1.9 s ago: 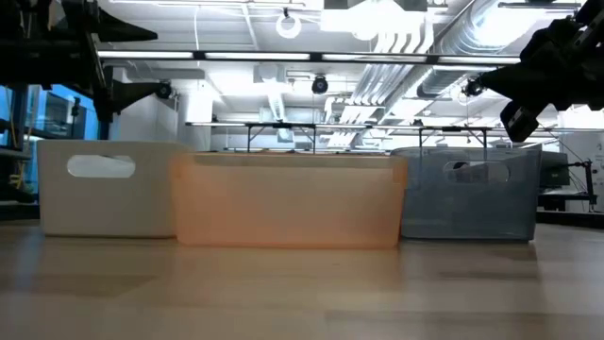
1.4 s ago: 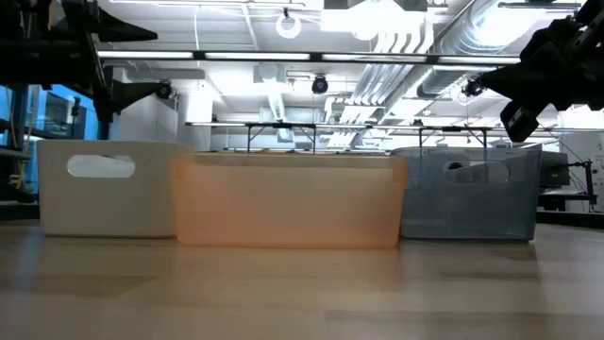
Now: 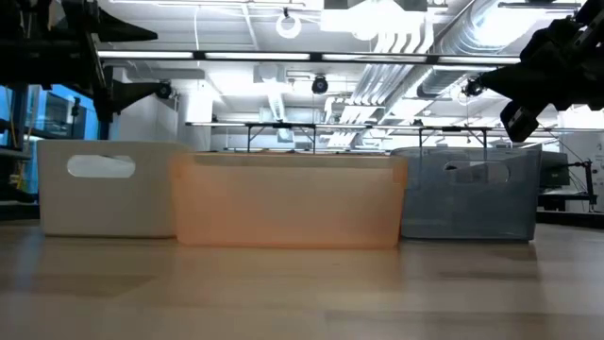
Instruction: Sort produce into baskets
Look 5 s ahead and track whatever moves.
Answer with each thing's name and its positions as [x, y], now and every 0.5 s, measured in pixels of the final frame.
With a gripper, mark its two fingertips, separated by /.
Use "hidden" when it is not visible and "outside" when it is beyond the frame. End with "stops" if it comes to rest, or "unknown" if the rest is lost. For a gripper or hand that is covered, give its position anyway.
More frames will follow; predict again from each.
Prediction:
robot's right gripper: [482, 82]/[482, 83] [482, 82]/[482, 83] [482, 82]/[482, 83] [482, 82]/[482, 83] [482, 82]/[482, 83] [482, 83]/[482, 83] [473, 54]/[473, 55] [449, 54]/[449, 54] [429, 147]/[443, 150] [431, 198]/[456, 198] [447, 202]/[472, 197]

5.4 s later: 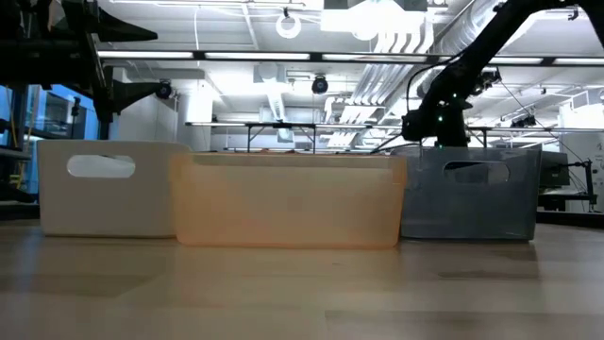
yellow lemon: hidden hidden hidden hidden [428, 105] [432, 153] [450, 209] stops
robot's right gripper: [451, 209]/[476, 203] [449, 216]/[467, 213] [387, 116]/[396, 126] [432, 87]/[441, 116] [405, 104]/[417, 126] [406, 85]/[425, 131] [471, 17]/[491, 90] outside outside outside outside

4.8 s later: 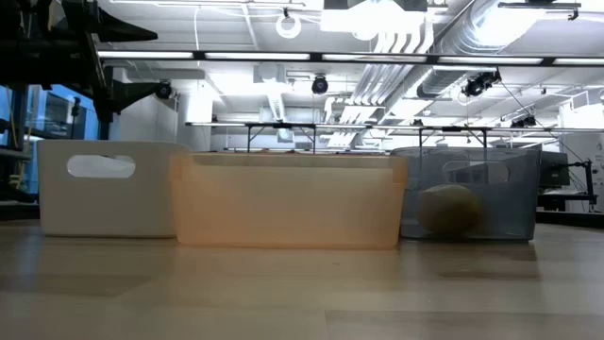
large orange: hidden hidden hidden [459, 88] [430, 135] [437, 172] [415, 208] [413, 208] stops
robot's left gripper: [163, 85]/[158, 39] [163, 85]/[158, 39] [163, 85]/[158, 39] [163, 85]/[158, 39] [163, 85]/[158, 39] [163, 85]/[158, 39] [161, 82]/[158, 35] [164, 34]/outside [169, 125]/[191, 108] [150, 164]/[172, 172] [150, 188]/[162, 202]
robot's right gripper: outside outside outside [433, 97]/[438, 104] [425, 139]/[434, 139] [425, 141]/[439, 142] [392, 68]/[418, 85] [406, 43]/[441, 61] [388, 89]/[413, 101] [380, 121]/[398, 133] [355, 102]/[378, 122]

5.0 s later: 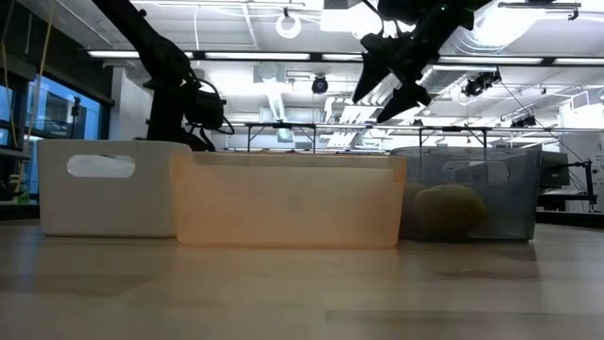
yellow lemon: [449, 211] [449, 211] [449, 211] [449, 211] [449, 211] [450, 210] [456, 210] [475, 211] [487, 212] stops
large orange: [409, 208] [409, 208] [409, 208] [409, 208] [409, 208] [409, 208] [411, 208] [417, 211] [422, 212] stops
small orange fruit: hidden hidden hidden hidden [252, 83] [360, 84] [395, 139] hidden hidden hidden hidden
robot's left gripper: [150, 188]/[162, 202] [154, 192]/[164, 203] [149, 203]/[155, 213] [158, 184]/[163, 187] [252, 80]/[261, 70] [372, 82]/[380, 61] [384, 108]/[396, 74] [348, 60]/[349, 17] [210, 63]/[201, 3] [107, 93]/[108, 12] outside
robot's right gripper: [355, 102]/[378, 122] [347, 95]/[371, 116] [345, 92]/[370, 114] [346, 88]/[371, 111] [380, 41]/[403, 65] [390, 40]/[413, 62] [395, 49]/[418, 68] [386, 27]/[407, 60] outside/[397, 39] [357, 20]/[380, 60] [358, 14]/[378, 56]

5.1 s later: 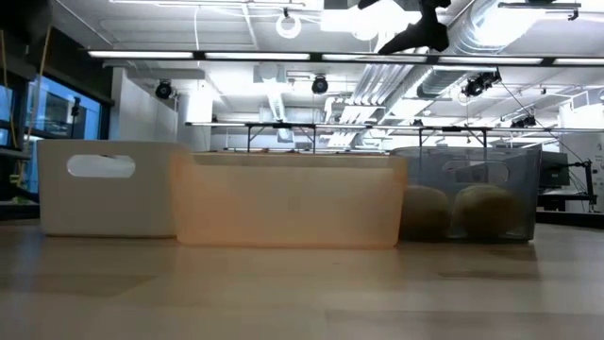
yellow lemon: hidden hidden hidden hidden hidden [242, 35] [381, 86] [431, 138] [455, 201] [457, 209] [457, 210]
robot's left gripper: outside outside outside outside outside [211, 49]/[218, 25] [403, 101]/[416, 77] [418, 124]/[433, 101] [412, 113]/[432, 68] [302, 46]/[311, 4] [267, 38]/outside
robot's right gripper: [360, 11]/[379, 54] [361, 11]/[379, 53] [361, 12]/[379, 53] [361, 12]/[379, 53] outside/[382, 11] outside/[428, 27] outside/[419, 22] outside/[419, 23] outside/[419, 23] [471, 1]/[487, 66] outside

